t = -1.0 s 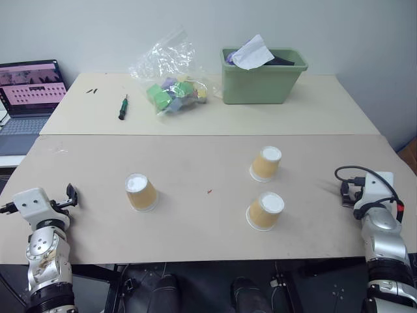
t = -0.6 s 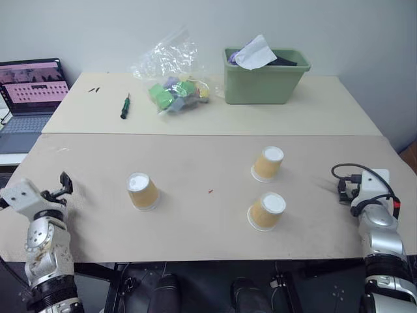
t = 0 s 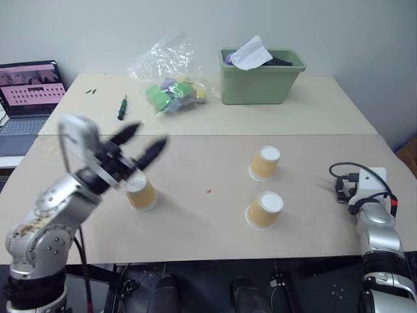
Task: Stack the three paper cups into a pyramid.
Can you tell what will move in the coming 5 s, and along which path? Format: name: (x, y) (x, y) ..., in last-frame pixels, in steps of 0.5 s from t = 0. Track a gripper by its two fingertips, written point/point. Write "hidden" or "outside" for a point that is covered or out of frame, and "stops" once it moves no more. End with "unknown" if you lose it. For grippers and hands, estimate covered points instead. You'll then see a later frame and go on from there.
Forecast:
tan paper cup: (266, 211) (266, 211) (266, 211) (266, 211) (257, 206) (214, 184) (190, 181) stops
tan paper cup: (267, 164) (267, 164) (267, 164) (267, 164) (267, 164) (267, 164) (267, 164) (265, 163) (263, 160) stops
left gripper: (141, 123)/(167, 137) (175, 195)/(190, 220) (175, 198)/(190, 222) (173, 197)/(190, 221) (172, 194)/(189, 218) (172, 195)/(190, 217) (171, 195)/(189, 216) (170, 194)/(189, 215) (169, 188)/(188, 209) (166, 188)/(186, 208) (165, 190)/(184, 209)
right gripper: (340, 178)/(337, 188) (395, 199)/(375, 218) (297, 208)/(290, 237) (273, 191)/(265, 219) (261, 184)/(252, 209) (217, 162)/(209, 186) (194, 158)/(191, 184) (233, 152)/(224, 175) (279, 154)/(262, 170) (274, 143)/(256, 154) (270, 141)/(251, 152)

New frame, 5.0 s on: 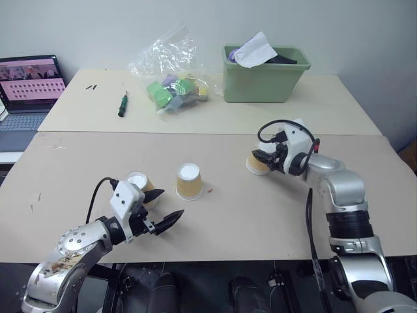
tan paper cup: (261, 157) (258, 156) (222, 185) (218, 183) stops
tan paper cup: (142, 192) (142, 192) (142, 192) (142, 192) (142, 192) (142, 192) (142, 192) (142, 191) (148, 184) (182, 156) (214, 143)
left gripper: (165, 190)/(184, 209) (165, 190)/(184, 210) (166, 190)/(185, 210) (161, 195)/(182, 212) (153, 202)/(176, 215) (124, 199)/(152, 207) (126, 181)/(157, 190) (129, 173)/(157, 182) (136, 167)/(160, 175) (171, 135)/(193, 150) (205, 119)/(225, 143)
right gripper: (270, 141)/(251, 152) (267, 138)/(250, 153) (225, 167)/(214, 188) (228, 161)/(214, 187) (242, 142)/(232, 172) (229, 169)/(219, 199) (224, 190)/(218, 223) (225, 190)/(218, 222) (226, 188)/(219, 220) (235, 185)/(225, 214) (242, 181)/(229, 207)

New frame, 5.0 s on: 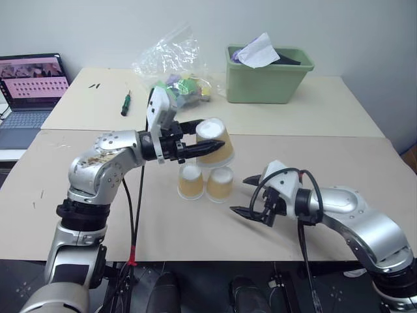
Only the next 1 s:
tan paper cup: (214, 143) (209, 157) (210, 161)
left gripper: (205, 119)/(225, 143) (203, 134)/(220, 156) (212, 120)/(227, 145)

